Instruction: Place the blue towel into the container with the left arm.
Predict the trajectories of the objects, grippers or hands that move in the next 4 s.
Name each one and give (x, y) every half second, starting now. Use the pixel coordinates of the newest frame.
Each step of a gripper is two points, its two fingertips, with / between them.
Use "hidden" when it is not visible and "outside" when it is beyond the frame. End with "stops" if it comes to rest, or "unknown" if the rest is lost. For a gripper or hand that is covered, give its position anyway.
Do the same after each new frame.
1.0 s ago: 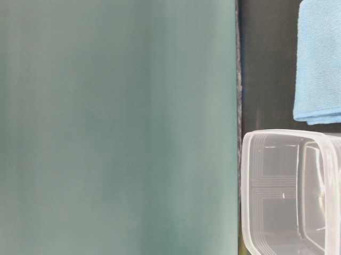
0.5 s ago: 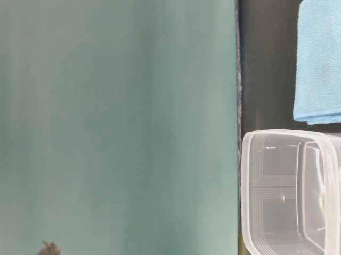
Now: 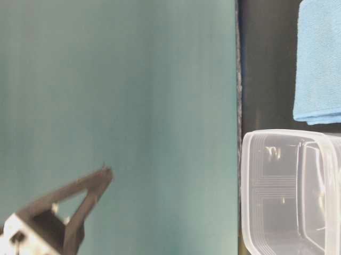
blue towel: (321, 62) (321, 62) (321, 62) (321, 62) (325, 61) (193, 85) (181, 162) (229, 193) (240, 193)
black robot gripper: (111, 173)/(107, 168) (190, 95)/(188, 90) (294, 56)/(292, 49) (340, 54)/(340, 40) (340, 53)/(340, 45) (177, 92)/(176, 88) (161, 172)/(159, 168) (210, 208)/(208, 203) (221, 209)/(219, 204)

